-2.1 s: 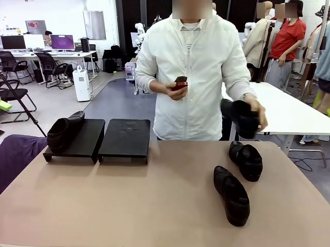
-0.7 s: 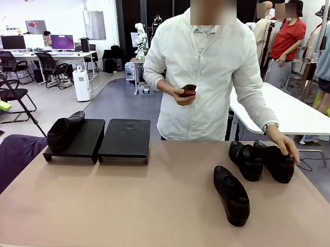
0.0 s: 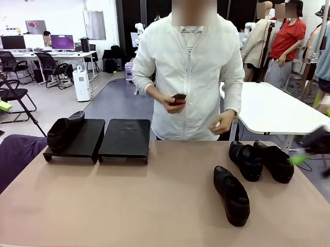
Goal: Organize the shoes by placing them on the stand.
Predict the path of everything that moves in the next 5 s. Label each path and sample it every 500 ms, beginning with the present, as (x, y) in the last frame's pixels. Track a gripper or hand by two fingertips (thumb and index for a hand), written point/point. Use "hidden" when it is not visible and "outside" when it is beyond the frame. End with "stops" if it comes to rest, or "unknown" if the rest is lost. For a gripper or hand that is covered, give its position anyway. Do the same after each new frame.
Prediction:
black leather shoe: (233, 196) (233, 196) (233, 196) (233, 196) (233, 196) (232, 196) (231, 196) (232, 195) (242, 190) (251, 185) (228, 185)
hand on the left: (175, 100)/(185, 105) outside outside outside outside outside outside (157, 141)/(154, 147) stops
hand on the right: (213, 130)/(208, 128) (211, 135)/(210, 136) (210, 140)/(211, 144) (209, 143)/(212, 149) (208, 143)/(211, 149) (209, 143)/(212, 149) (212, 143)/(215, 149) (214, 143)/(217, 149) (213, 142)/(216, 149) stops
robot's right gripper: outside/(308, 159) (243, 185)/(215, 179) (238, 186)/(211, 180) (238, 194)/(212, 192) (236, 199)/(212, 196) (234, 196)/(210, 193) (227, 199)/(213, 197) (221, 199)/(220, 198) (223, 187)/(222, 187) (250, 173)/(249, 173) (234, 178)/(233, 178)

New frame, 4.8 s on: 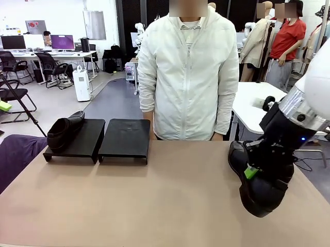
black leather shoe: (257, 182) (185, 189) (141, 196) (146, 203) (157, 203) (158, 205) stops
robot's left gripper: (9, 109)/(3, 133) (9, 109)/(3, 132) (9, 109)/(3, 133) (9, 109)/(3, 133) (9, 109)/(3, 133) (9, 109)/(3, 133) (9, 109)/(3, 133) (9, 109)/(3, 133) (9, 109)/(3, 133) (9, 109)/(3, 133) (18, 113)/(10, 136)
robot's right gripper: (250, 177)/(249, 177) (175, 190)/(174, 191) (132, 196)/(131, 196) (136, 205)/(135, 204) (151, 202)/(150, 202) (154, 204)/(146, 204) (168, 186)/(147, 181) (286, 188)/(264, 171) outside/(320, 147) outside/(318, 152) outside/(318, 152)

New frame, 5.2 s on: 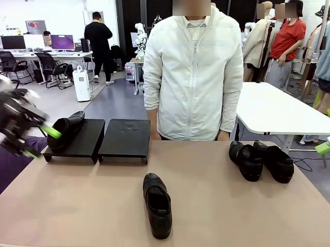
black leather shoe: (158, 206) (158, 206) (158, 206) (158, 206) (158, 206) (158, 206) (158, 206) (157, 206) (160, 200) (145, 171) (86, 156)
robot's left gripper: (53, 134)/(39, 153) (123, 183)/(99, 197) (123, 183)/(99, 196) (149, 187)/(122, 195) (152, 193)/(125, 197) (158, 203)/(131, 207) (155, 207)/(136, 209) (149, 209)/(143, 210) (149, 206)/(148, 206) (137, 174)/(136, 174) (58, 154)/(57, 154)

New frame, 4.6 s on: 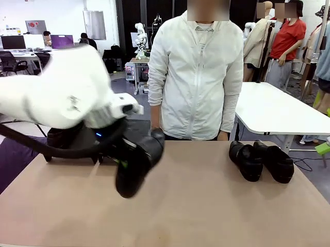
black leather shoe: (140, 163) (73, 154) (66, 148) (77, 139) (88, 128) (88, 129) stops
hand on the left: (162, 137)/(158, 144) (160, 139)/(156, 145) (156, 136)/(153, 143) (153, 136)/(151, 143) (154, 138)/(150, 144) stops
robot's left gripper: (125, 165)/(124, 165) (49, 155)/(48, 155) (52, 157)/(51, 157) (68, 139)/(67, 139) (79, 131)/(79, 131) (79, 130)/(78, 130) (84, 128)/(76, 128) (88, 124)/(71, 123) (74, 134)/(61, 133) (23, 130)/(23, 143) (27, 134)/(25, 153)

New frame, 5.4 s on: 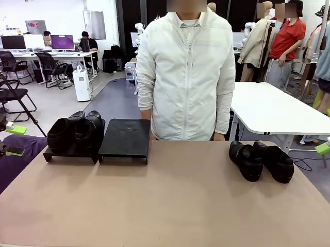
robot's right gripper: outside/(318, 152) outside/(318, 152) (317, 173)/(290, 158) (283, 165)/(257, 162) (275, 164)/(251, 163) (276, 157)/(256, 157) (271, 152)/(252, 149) (269, 155)/(250, 152) (262, 159)/(252, 157) (257, 159)/(256, 159) (259, 151)/(258, 151)

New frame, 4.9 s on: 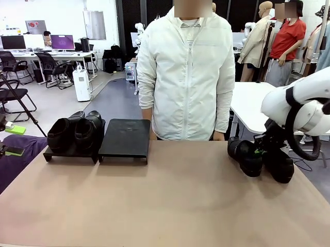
black leather shoe: (245, 156) (259, 159) (263, 168) (247, 166) (190, 187) (170, 206) stops
robot's right gripper: (258, 153)/(257, 153) (274, 157)/(273, 157) (280, 166)/(279, 165) (264, 162)/(263, 162) (200, 188)/(199, 188) (180, 205)/(179, 205) (181, 206)/(174, 203) (207, 191)/(186, 183) (306, 177)/(281, 163) (314, 180)/(290, 165) (314, 180)/(290, 165)

